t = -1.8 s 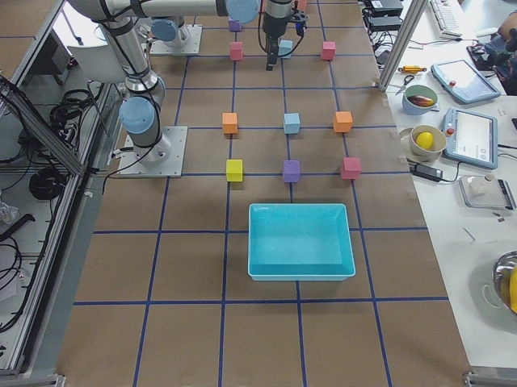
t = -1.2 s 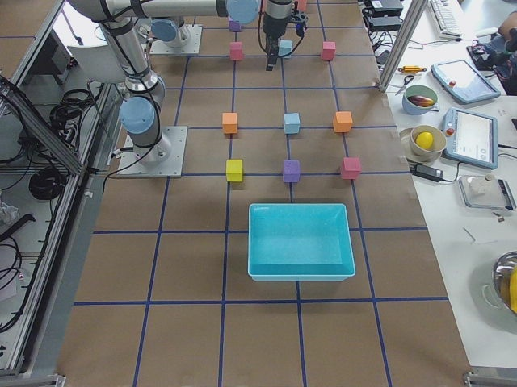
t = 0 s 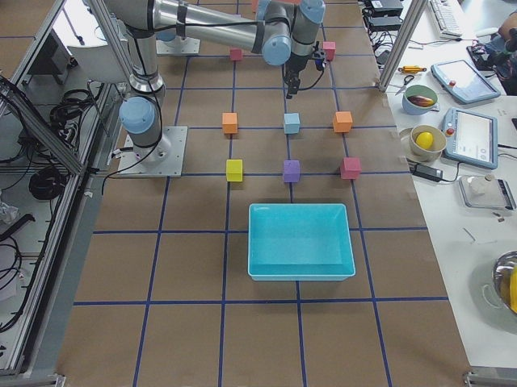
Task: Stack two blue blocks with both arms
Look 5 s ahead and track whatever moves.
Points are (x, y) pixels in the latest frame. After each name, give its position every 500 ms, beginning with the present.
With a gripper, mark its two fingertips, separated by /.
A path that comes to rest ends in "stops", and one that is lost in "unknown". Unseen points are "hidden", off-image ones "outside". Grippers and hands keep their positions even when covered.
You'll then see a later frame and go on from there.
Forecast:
light blue block: (292, 123) (292, 123) (292, 123) (292, 124) (292, 124) (288, 118) (275, 100) (262, 82) (254, 76) (251, 79) (249, 82)
right gripper: (288, 98)/(290, 91) (298, 113)/(300, 106) (296, 121)/(299, 114) (294, 125)/(297, 117) (293, 127)/(295, 119) (287, 123)/(289, 115) (274, 105)/(276, 97) (261, 86)/(263, 79) (254, 80)/(255, 73) (251, 83)/(252, 76) (248, 86)/(250, 78)

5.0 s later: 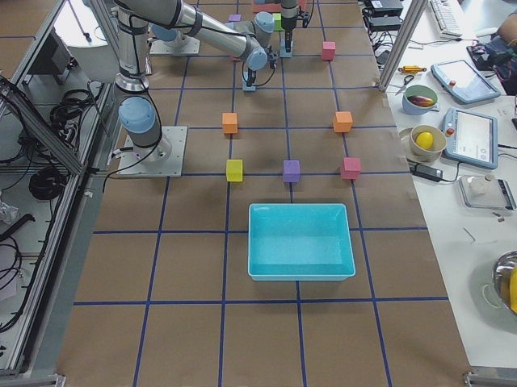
light blue block: (285, 49) (287, 48) (288, 47) hidden hidden hidden hidden (251, 69) (250, 70) stops
right gripper: (248, 85)/(250, 78) (247, 87)/(249, 79) (249, 87)/(252, 78) (258, 84)/(259, 76) (266, 81)/(267, 74) (270, 81)/(271, 74) (272, 81)/(273, 74) (274, 81)/(275, 74) (270, 78)/(271, 71) (266, 76)/(267, 69) (264, 74)/(266, 67)
left gripper: (288, 52)/(288, 45) (289, 51)/(289, 44) (288, 49)/(288, 42) (283, 45)/(283, 38) (279, 41)/(278, 34) (270, 51)/(270, 44) (261, 62)/(261, 55) (254, 73)/(254, 65) stops

